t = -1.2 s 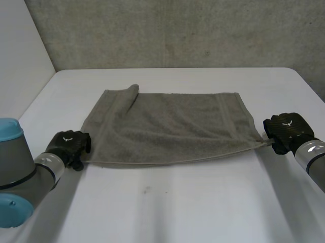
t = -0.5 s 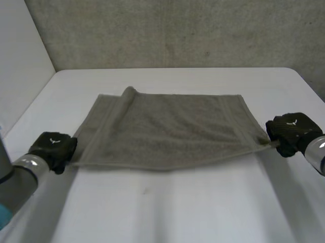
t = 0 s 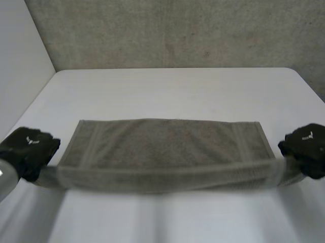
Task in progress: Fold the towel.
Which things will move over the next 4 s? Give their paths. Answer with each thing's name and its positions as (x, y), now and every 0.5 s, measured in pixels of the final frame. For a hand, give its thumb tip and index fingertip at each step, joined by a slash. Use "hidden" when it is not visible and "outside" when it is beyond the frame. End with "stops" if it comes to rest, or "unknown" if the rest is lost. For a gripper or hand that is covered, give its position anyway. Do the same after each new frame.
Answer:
gray towel: (170, 156) (175, 139) (172, 142) (188, 146) (211, 149) (195, 152) (193, 153) (182, 152) (168, 151)
left hand: (32, 179)/(46, 162) (85, 114)/(92, 102) (80, 128)/(90, 96) (81, 139)/(90, 94) (87, 144)/(92, 97) (89, 146)/(96, 98) (132, 141)/(144, 94) (123, 147)/(134, 98) (99, 156)/(106, 105)
right hand: (311, 175)/(287, 157) (265, 114)/(257, 104) (270, 149)/(257, 121) (272, 169)/(257, 132) outside (163, 158)/(147, 140) (218, 172)/(202, 136) (199, 181)/(178, 147) (153, 193)/(126, 167)

